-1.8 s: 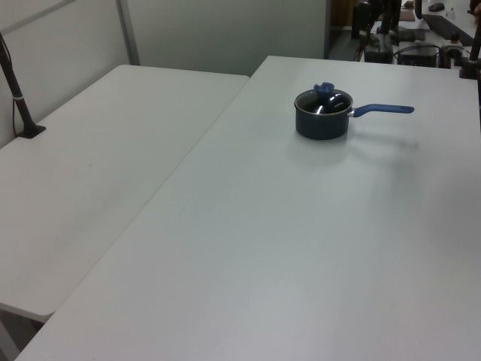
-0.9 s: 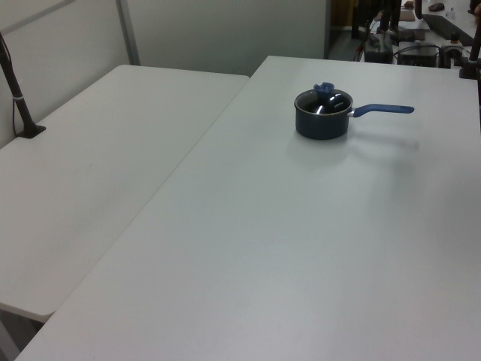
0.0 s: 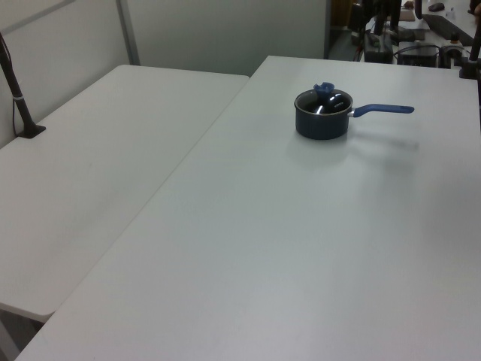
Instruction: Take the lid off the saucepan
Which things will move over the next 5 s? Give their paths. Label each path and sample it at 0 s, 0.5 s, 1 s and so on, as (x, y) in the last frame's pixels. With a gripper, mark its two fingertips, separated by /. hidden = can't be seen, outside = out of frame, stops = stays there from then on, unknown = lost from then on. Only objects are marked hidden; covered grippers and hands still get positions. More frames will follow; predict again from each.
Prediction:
gripper: (376, 35)/(356, 45) (357, 49)/(336, 57) (348, 61)/(323, 65) (345, 74)/(320, 78) (336, 84)/(311, 88) (334, 89)/(309, 94) (333, 90)/(310, 94) (333, 88)/(310, 93) (334, 88)/(310, 92) (337, 87)/(314, 92) (337, 92)/(313, 96)

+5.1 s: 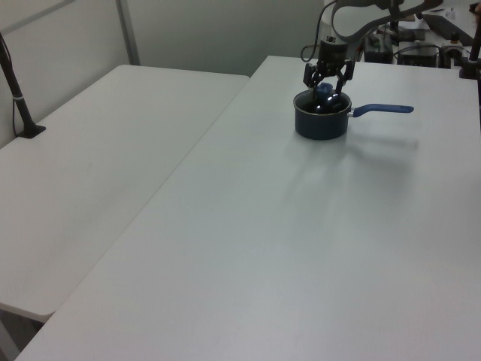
glass lid with blue knob: (322, 102) (322, 102) (322, 102) (324, 99) (324, 96) (323, 91) (323, 83) (318, 86) (316, 110) (331, 142) (331, 166)
gripper: (337, 94)/(313, 98) (335, 90)/(311, 93) (334, 90)/(312, 93) (331, 93)/(313, 95) (330, 90)/(313, 93) (329, 86)/(312, 88) (330, 77)/(313, 78) (324, 77)/(307, 79) (320, 101)/(304, 105) (340, 139)/(326, 146) (337, 154)/(324, 162)

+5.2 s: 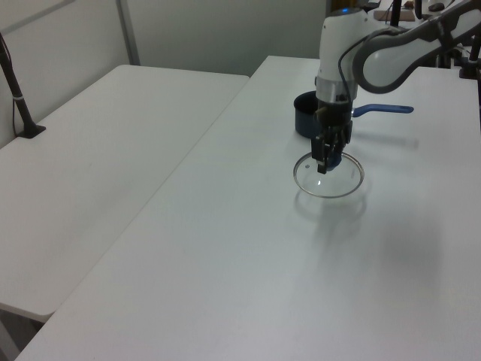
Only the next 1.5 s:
glass lid with blue knob: (328, 174) (325, 196) stops
gripper: (335, 164)/(322, 173) (336, 174)/(323, 184) (335, 176)/(323, 186) (357, 124)/(345, 141)

